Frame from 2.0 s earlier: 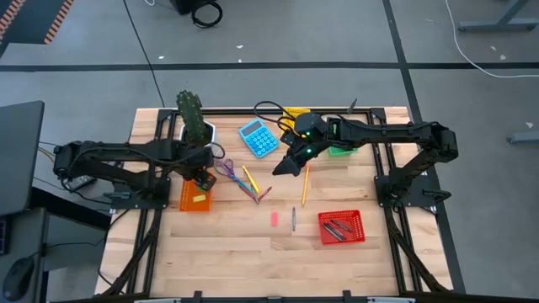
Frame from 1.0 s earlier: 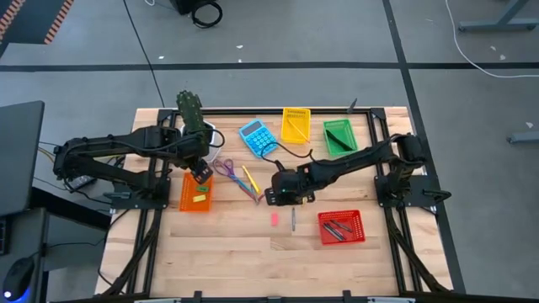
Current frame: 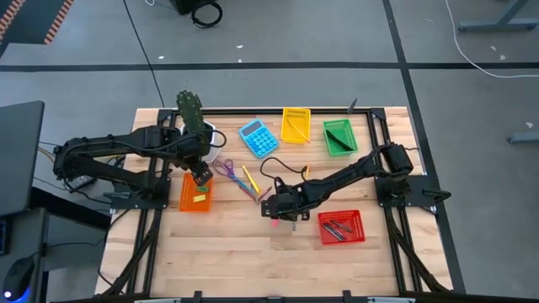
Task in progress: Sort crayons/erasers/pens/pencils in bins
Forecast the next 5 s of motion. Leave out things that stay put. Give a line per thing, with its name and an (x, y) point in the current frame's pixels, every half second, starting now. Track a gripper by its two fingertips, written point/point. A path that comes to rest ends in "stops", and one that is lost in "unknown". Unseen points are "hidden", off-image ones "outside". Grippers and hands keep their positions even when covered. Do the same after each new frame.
pink eraser: (275, 219) (275, 219) (275, 219) (275, 219) (275, 219) (275, 219) (275, 219) (274, 219) (273, 217) (272, 216) (262, 203)
robot's left gripper: (201, 162)/(207, 170) (200, 164)/(206, 171) (201, 165)/(207, 171) (201, 165)/(207, 171) (196, 163)/(202, 169) (196, 163)/(202, 169) (196, 165)/(202, 171) (196, 167)/(201, 174) (196, 168)/(202, 174) (197, 167)/(203, 174) (219, 168)/(220, 178)
robot's right gripper: (271, 217)/(280, 218) (268, 220)/(275, 219) (253, 210)/(258, 204) (246, 190)/(251, 182) (250, 211)/(256, 203) (268, 221)/(277, 218) (271, 220)/(280, 218) (272, 221)/(281, 219) (274, 219)/(278, 218) (268, 218)/(272, 217) (256, 197)/(260, 195)

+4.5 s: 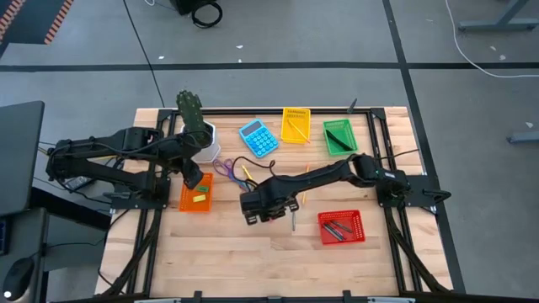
pink eraser: (272, 216) (262, 203) (253, 190) (246, 183) (246, 184) (246, 188) (246, 191) (239, 192) (228, 191) (217, 191) hidden
robot's left gripper: (197, 167)/(203, 174) (219, 168)/(220, 178) (240, 166)/(238, 181) (247, 169)/(243, 189) (252, 176)/(249, 194) (252, 179)/(249, 194) (253, 186)/(251, 194) (251, 189)/(251, 192) (247, 192)/(246, 194) (219, 190)/(219, 191) (205, 199)/(205, 200)
robot's right gripper: (268, 218)/(272, 217) (256, 197)/(260, 195) (250, 188)/(253, 187) (249, 189)/(251, 187) (248, 191)/(250, 189) (248, 195)/(251, 193) (249, 196)/(251, 194) (250, 196)/(252, 194) (255, 194)/(258, 191) (254, 193)/(257, 187) (258, 185)/(261, 179)

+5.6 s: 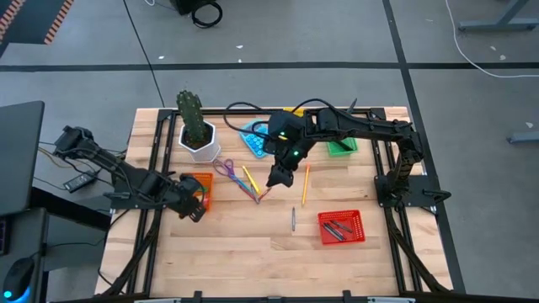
robot's left gripper: (200, 204)/(201, 205) (195, 202)/(196, 203) (196, 198)/(196, 198) (195, 190)/(197, 191) (196, 193)/(198, 193) (195, 195)/(202, 197) (193, 192)/(201, 195) (190, 191)/(197, 193) (193, 191)/(198, 194) (189, 190)/(193, 192) (199, 185)/(202, 186)
robot's right gripper: (267, 186)/(269, 180) (270, 184)/(272, 177) (267, 177)/(268, 171) (267, 177)/(268, 171) (268, 177)/(269, 170) (267, 172)/(269, 165) stops

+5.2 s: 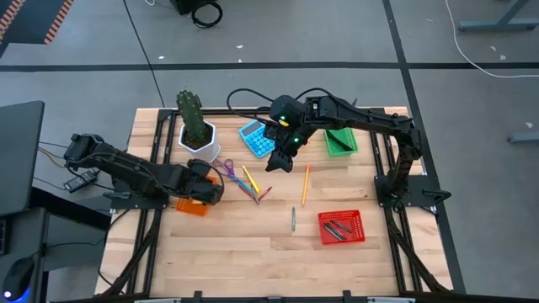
robot's left gripper: (206, 182)/(209, 183) (228, 182)/(229, 182) (225, 188)/(226, 189) (218, 187)/(218, 188) (217, 187)/(218, 188) (235, 183)/(235, 184) (228, 177)/(228, 177) (218, 176)/(218, 177) (209, 175)/(209, 175) stops
robot's right gripper: (267, 171)/(269, 164) (280, 175)/(282, 168) (280, 175)/(282, 169) (279, 174)/(281, 168) (278, 172)/(281, 165) (278, 163)/(281, 156) (268, 166)/(275, 161) (254, 187)/(261, 185) (254, 182)/(261, 179) (287, 203)/(296, 200) (287, 217)/(296, 217)

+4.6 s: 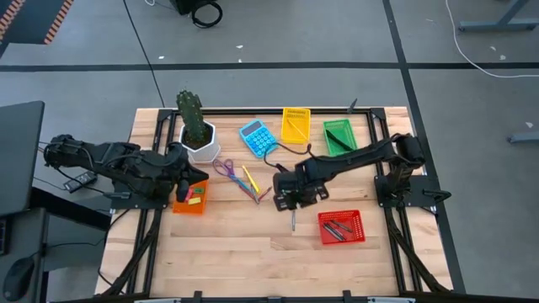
robot's right gripper: (291, 209)/(300, 207) (285, 218)/(295, 218) (240, 191)/(248, 193) (258, 202)/(268, 200) (287, 217)/(296, 214) (292, 218)/(299, 216) (290, 217)/(296, 215) (291, 217)/(296, 215) (290, 216)/(292, 215) (289, 216)/(291, 215) (294, 209)/(296, 208)

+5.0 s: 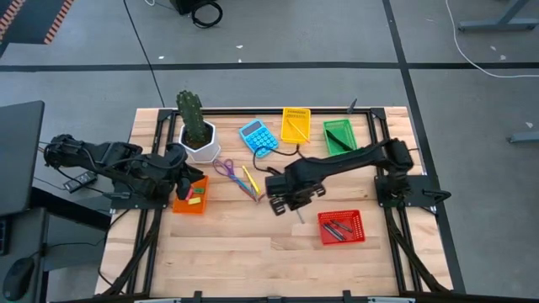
gray pen: (298, 212) (327, 222) (344, 228) (342, 227) stops
robot's left gripper: (203, 173)/(204, 176) (203, 173)/(205, 176) (203, 173)/(205, 176) (203, 174)/(205, 175) (208, 178)/(210, 180) (201, 179)/(204, 181) (201, 180)/(205, 182) (201, 181)/(205, 183) (200, 190)/(203, 193) stops
robot's right gripper: (294, 209)/(296, 208) (324, 216)/(325, 215) (342, 230)/(342, 228) (336, 224)/(336, 222) (333, 226)/(334, 221) (334, 224)/(336, 217) (299, 212)/(301, 205) (258, 201)/(259, 193) (254, 198)/(254, 191) (264, 199)/(262, 192) (267, 194)/(265, 187)

